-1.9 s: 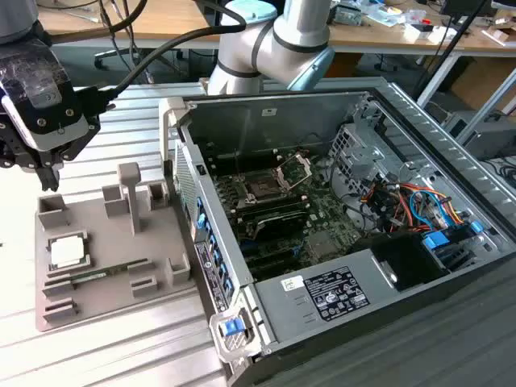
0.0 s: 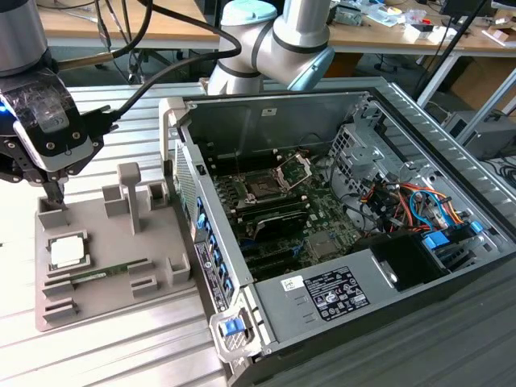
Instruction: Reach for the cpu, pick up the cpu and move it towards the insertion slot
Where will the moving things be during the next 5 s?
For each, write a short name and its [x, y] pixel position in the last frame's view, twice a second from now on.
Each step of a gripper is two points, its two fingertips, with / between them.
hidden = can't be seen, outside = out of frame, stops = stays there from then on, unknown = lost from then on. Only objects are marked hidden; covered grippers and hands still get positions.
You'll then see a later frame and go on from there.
gripper: [57, 193]/[56, 193] [57, 194]/[57, 194] [57, 194]/[57, 194] [57, 195]/[57, 195] [58, 196]/[57, 196] [58, 196]/[58, 196] [58, 197]/[58, 197] [59, 200]/[59, 200] [61, 204]/[61, 204] stops

